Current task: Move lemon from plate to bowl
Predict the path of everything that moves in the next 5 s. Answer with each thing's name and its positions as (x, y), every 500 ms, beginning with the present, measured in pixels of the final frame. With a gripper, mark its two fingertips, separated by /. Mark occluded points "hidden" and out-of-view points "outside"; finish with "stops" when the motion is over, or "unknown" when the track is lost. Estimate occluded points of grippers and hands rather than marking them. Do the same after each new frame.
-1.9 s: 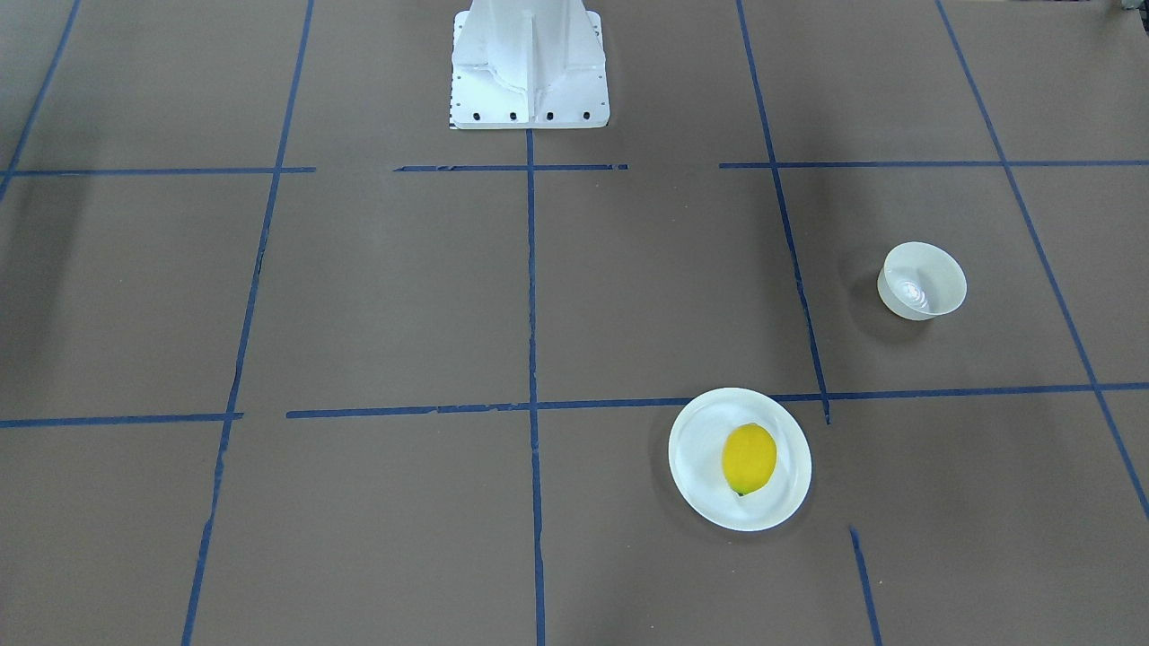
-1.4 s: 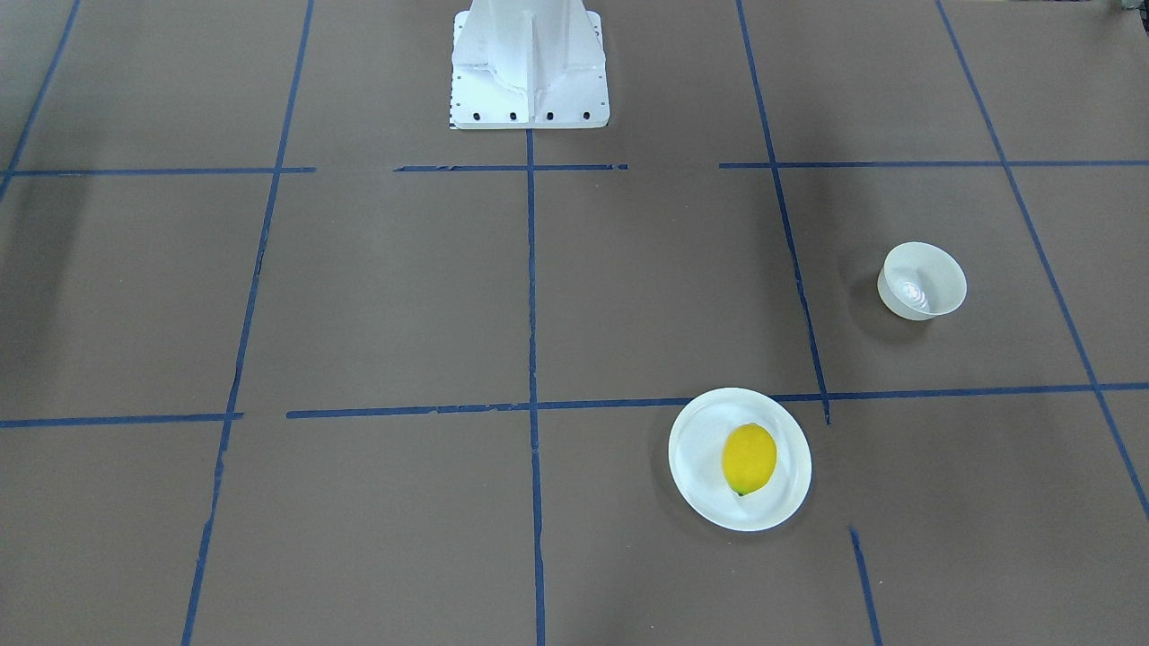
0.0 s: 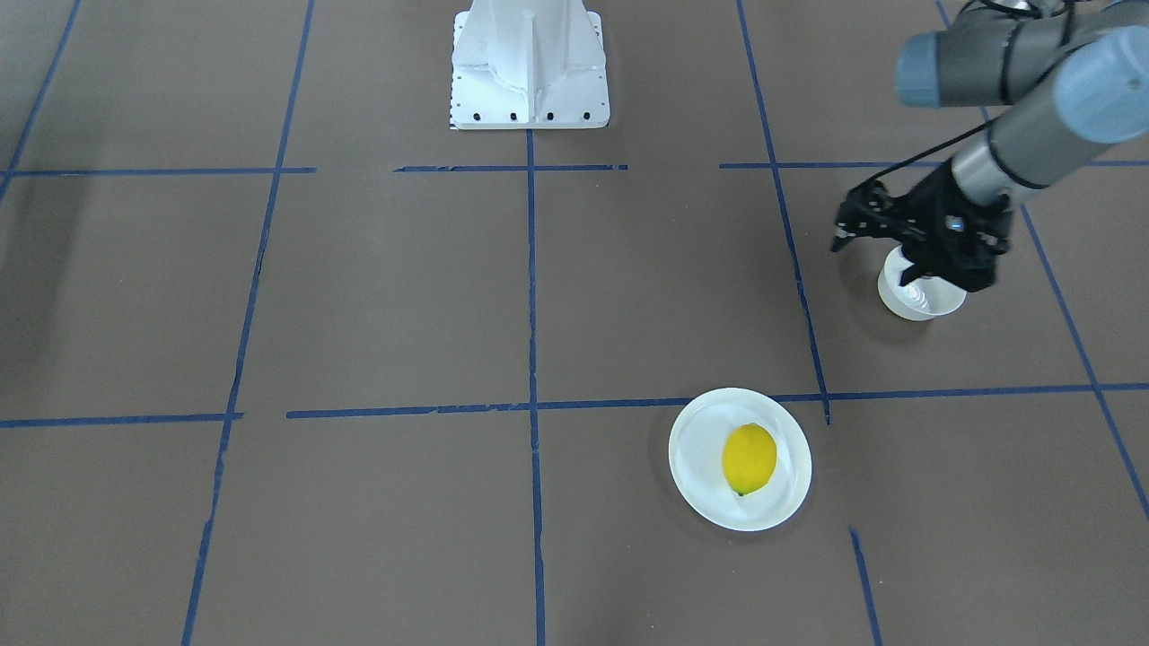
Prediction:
yellow lemon: (749, 458) (749, 458) (749, 458) (749, 458) (749, 458) (747, 462) (810, 392) (884, 309) (910, 287) (931, 270) (925, 275)
robot's left gripper: (903, 281)/(841, 249) (787, 338)/(724, 304) (803, 428)/(736, 400) (793, 464)/(725, 441) (788, 475)/(723, 451) (771, 474)/(721, 455) (788, 444)/(742, 425) (897, 325)/(854, 308) (940, 281)/(898, 265) (946, 283)/(905, 268) (960, 285)/(903, 265)

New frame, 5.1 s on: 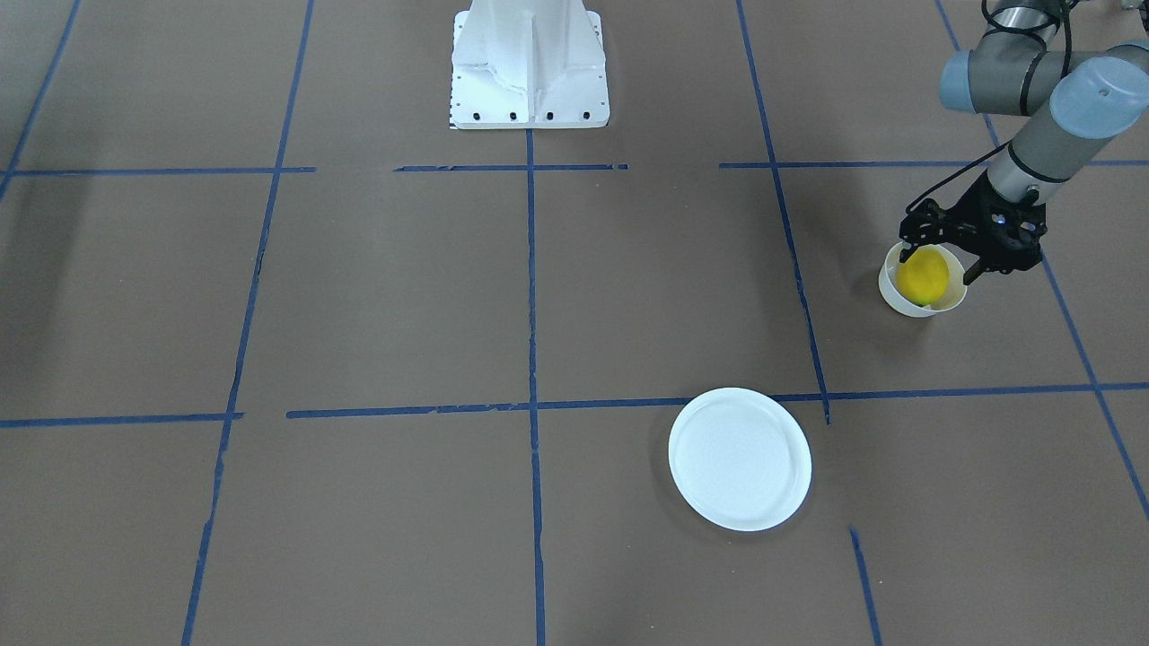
robot's left gripper: (963, 283)/(905, 262) (1086, 267)/(1022, 246) outside outside outside outside outside outside stops

